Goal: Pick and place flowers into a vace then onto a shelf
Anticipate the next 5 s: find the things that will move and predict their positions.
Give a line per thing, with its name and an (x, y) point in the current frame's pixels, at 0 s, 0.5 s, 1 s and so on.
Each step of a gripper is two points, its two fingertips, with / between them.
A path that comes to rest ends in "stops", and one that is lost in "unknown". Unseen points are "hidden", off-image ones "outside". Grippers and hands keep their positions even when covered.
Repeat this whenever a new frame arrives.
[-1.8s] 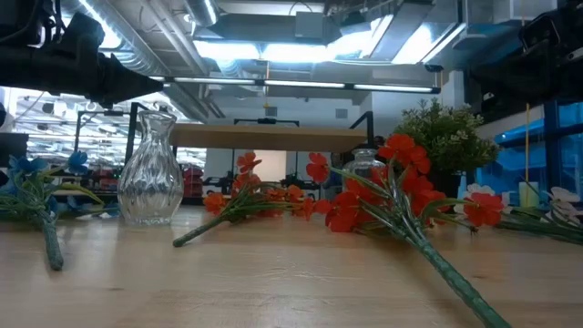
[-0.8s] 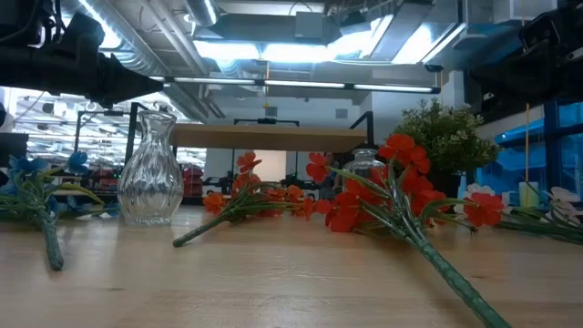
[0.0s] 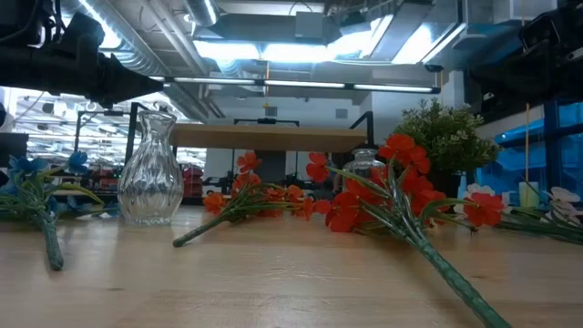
robot's left gripper: (162, 87)/(162, 87) (162, 87)/(162, 87) (162, 87)/(162, 87) (162, 87)/(162, 87) (159, 68)/(159, 68) (165, 82)/(165, 82) (166, 75)/(166, 75) (167, 65)/(167, 65) (173, 66)/(173, 66) (175, 57)/(175, 57) (175, 57)/(175, 57)
robot's right gripper: (475, 64)/(472, 66) (475, 64)/(472, 66) (475, 64)/(472, 66) (472, 66)/(469, 67) (465, 70)/(465, 71) (449, 58)/(449, 59) (420, 75)/(420, 76) (413, 81)/(413, 82) (428, 52)/(428, 53) (501, 52)/(501, 52) (572, 65)/(572, 66)

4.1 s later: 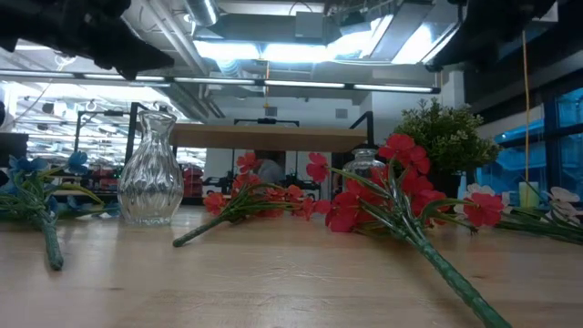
white artificial flower bunch: (543, 215) (543, 215) (543, 215) (543, 215) (543, 215) (543, 215) (543, 215) (538, 215) (526, 213) (513, 198) (506, 166)
robot's right gripper: (439, 56)/(439, 56) (522, 49)/(522, 49) (575, 72)/(575, 72) (563, 84)/(569, 91) (559, 128)/outside (561, 182)/outside (553, 233)/outside (552, 233)/(581, 237) (557, 232)/(563, 232) (543, 208)/(543, 208) (537, 171)/(538, 171)

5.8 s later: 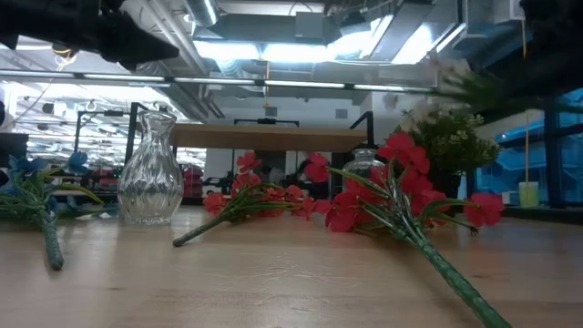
white artificial flower bunch: (475, 93) (457, 35) (441, 11) (421, 7) (404, 3) (381, 5) (357, 15) (347, 28) (339, 47) (338, 56) (336, 66)
robot's left gripper: (179, 53)/(179, 53) (181, 42)/(181, 42) stops
robot's right gripper: (499, 89)/(499, 89) (474, 34)/(474, 34) (462, 8)/(462, 8) outside outside outside (354, 22)/(354, 22) (344, 29)/(344, 29) (337, 54)/(337, 54) (333, 59)/(333, 59) (340, 71)/(340, 71)

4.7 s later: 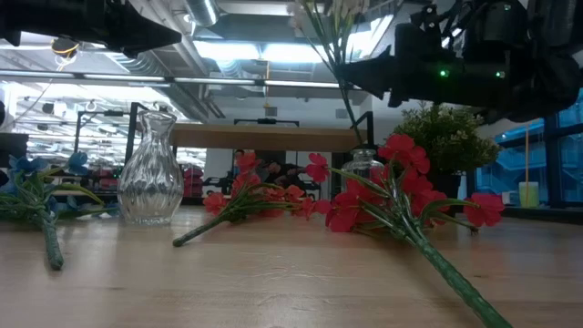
white artificial flower bunch: (338, 57) (334, 71) (331, 80) (330, 83) (333, 86) (334, 86) (334, 84) (335, 82) (337, 81) (341, 81) (342, 81)
small ribbed glass bottle vase: (363, 181) (365, 181) (363, 181) (363, 181) (360, 181) (358, 181) (357, 181) (356, 181) (353, 181) (349, 181) (348, 181)
robot's right gripper: (337, 65)/(337, 65) (337, 86)/(337, 86) (334, 97)/(334, 97) (333, 98)/(335, 99) (334, 102)/(338, 104) (335, 101)/(339, 104) (341, 103)/(345, 107) (339, 102)/(346, 106) (339, 102)/(346, 107) (345, 99)/(351, 107) (357, 100)/(361, 109)

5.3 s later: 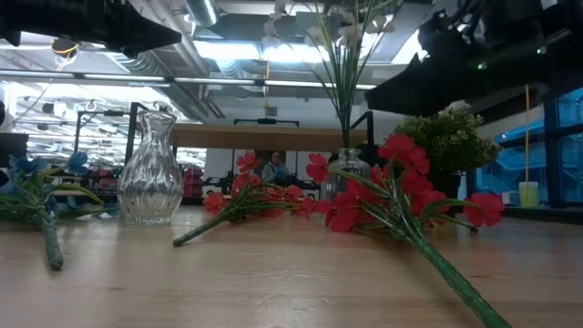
white artificial flower bunch: (341, 80) (341, 80) (341, 80) (341, 80) (341, 80) (341, 80) (341, 80) (341, 80) (347, 81) (357, 82) (350, 81)
robot's left gripper: (181, 38)/(181, 38) (181, 40)/(181, 40) (183, 40)/(183, 40) (198, 40)/(198, 40) (223, 77)/(223, 77) (238, 99)/(240, 98) (233, 116)/(240, 110) (233, 140)/(242, 135) (240, 166)/(250, 165) (236, 167)/(250, 164) (228, 176)/(247, 173)
robot's right gripper: (365, 90)/(368, 99) (384, 43)/(384, 53) (388, 28)/(387, 29) (389, 28)/(389, 28) (403, 3)/(403, 4) (405, 10)/(405, 10) (405, 22)/(405, 22) (405, 26)/(405, 27) (405, 32)/(405, 32) (405, 33)/(405, 33) (405, 36)/(405, 37)

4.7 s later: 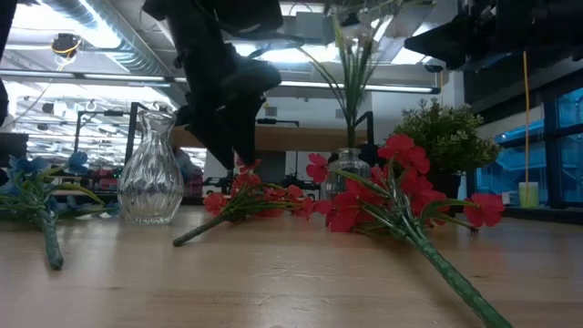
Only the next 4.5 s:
white artificial flower bunch: (351, 82) (350, 81) (360, 82) (360, 82) (350, 80) (344, 80) (348, 78) (334, 76) (342, 74) (342, 75)
small red-orange artificial flower bunch: (250, 200) (250, 200) (249, 204) (238, 205) (237, 191) (243, 146) (244, 109) (240, 81) (229, 58) (226, 41)
robot's left gripper: (232, 167)/(248, 165) (231, 175)/(251, 172) (233, 195)/(252, 195) (237, 196)/(246, 196) (245, 179)/(246, 179) (250, 123)/(250, 123) (246, 89)/(246, 89) (238, 54)/(238, 54) (234, 33)/(234, 33) (226, 3)/(227, 3)

